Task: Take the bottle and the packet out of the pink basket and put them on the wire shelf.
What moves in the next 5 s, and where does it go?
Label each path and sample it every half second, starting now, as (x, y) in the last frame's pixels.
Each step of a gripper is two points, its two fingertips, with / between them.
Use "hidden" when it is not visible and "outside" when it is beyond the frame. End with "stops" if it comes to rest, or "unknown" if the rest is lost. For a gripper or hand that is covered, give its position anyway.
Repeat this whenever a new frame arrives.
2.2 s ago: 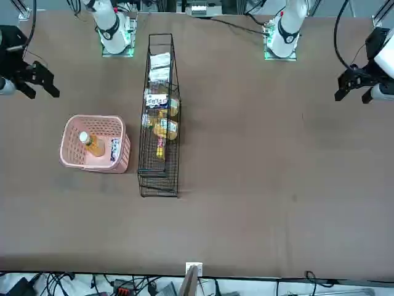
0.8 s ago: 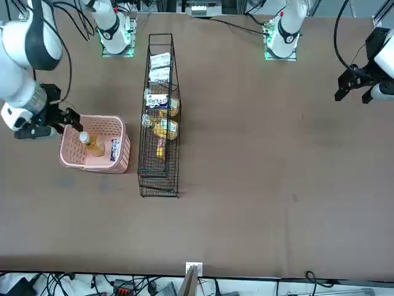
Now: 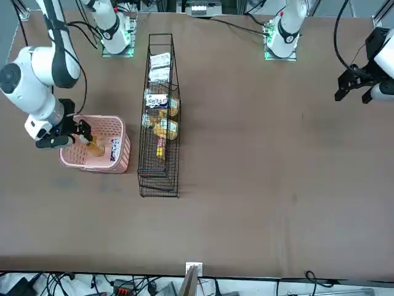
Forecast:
yellow drink bottle: (93, 144) (93, 144) (93, 144) (93, 145) (93, 146) (85, 144) (73, 139) (80, 143) (92, 147) (109, 151) (128, 152)
left gripper: (91, 139)/(76, 141) (94, 141)/(80, 143) (95, 141)/(82, 144) (96, 142)/(84, 144) (95, 142)/(85, 145) (86, 139)/(76, 142) (72, 131)/(60, 135) (77, 135)/(68, 139) (86, 139)/(81, 143) (101, 143)/(96, 147) (121, 145)/(118, 148)

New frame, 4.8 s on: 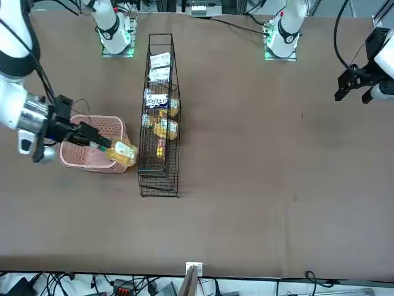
yellow drink bottle: (118, 152) (137, 152) (148, 151) (152, 151) (155, 154) (156, 157) (157, 158) stops
left gripper: (111, 144)/(106, 148) (130, 145)/(127, 148) (142, 146)/(139, 149) (147, 146)/(143, 149) (150, 149)/(147, 152) (151, 152)/(148, 155) (153, 153)/(150, 156) stops

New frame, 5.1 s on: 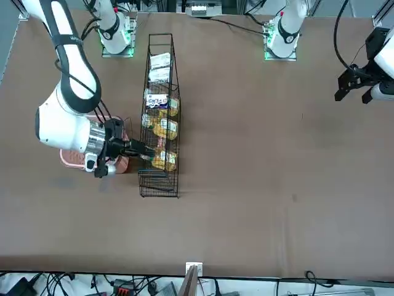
left gripper: (155, 153)/(151, 159) (151, 154)/(149, 161) (139, 157)/(137, 162) (119, 150)/(111, 155) (96, 140)/(81, 145) (77, 132)/(58, 136) (73, 131)/(54, 134) (75, 132)/(56, 134) (92, 139)/(76, 141) (104, 144)/(90, 146) (112, 145)/(99, 147)

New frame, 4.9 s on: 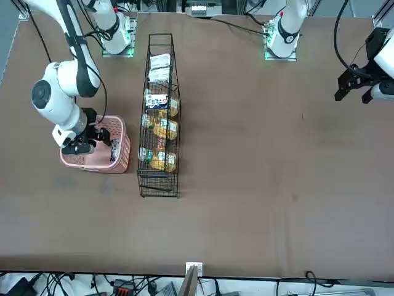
blue and white packet: (114, 150) (114, 150) (114, 150) (114, 150) (114, 150) (114, 150) (114, 150) (114, 150) (112, 148) (104, 142) (91, 133)
left gripper: (110, 145)/(97, 147) (116, 147)/(103, 149) (118, 147)/(106, 149) (119, 147)/(108, 150) (119, 148)/(110, 150) (119, 148)/(111, 151) (118, 149)/(112, 151) (118, 149)/(113, 151) (116, 148)/(110, 150) (109, 142)/(101, 143) (97, 132)/(87, 134)

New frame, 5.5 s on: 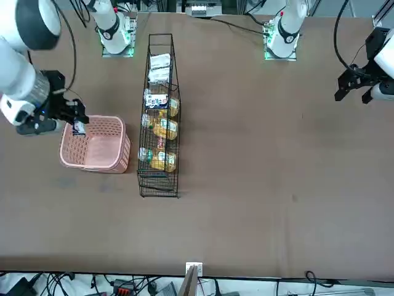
blue and white packet: (78, 124) (90, 116) (103, 110) (120, 109) (137, 109) (150, 111) (155, 113) (156, 118) (155, 125) (155, 128) (155, 133)
left gripper: (86, 122)/(74, 124) (97, 117)/(87, 121) (110, 113)/(101, 119) (124, 113)/(117, 120) (139, 113)/(133, 121) (150, 115)/(146, 123) (154, 117)/(151, 126) (155, 122)/(153, 132) (155, 127)/(154, 138) (155, 128)/(155, 143) (155, 127)/(153, 146)

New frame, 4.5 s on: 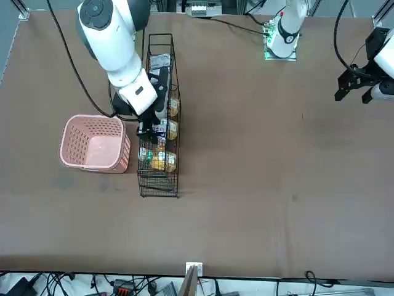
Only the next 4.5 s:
left gripper: (155, 128)/(155, 143) (155, 127)/(153, 146) (141, 115)/(135, 141) (98, 104)/(81, 129) (56, 97)/(30, 119) (45, 98)/(17, 109) (44, 94)/(18, 96) (47, 92)/(21, 91) (49, 94)/(24, 91) (50, 95)/(26, 92)

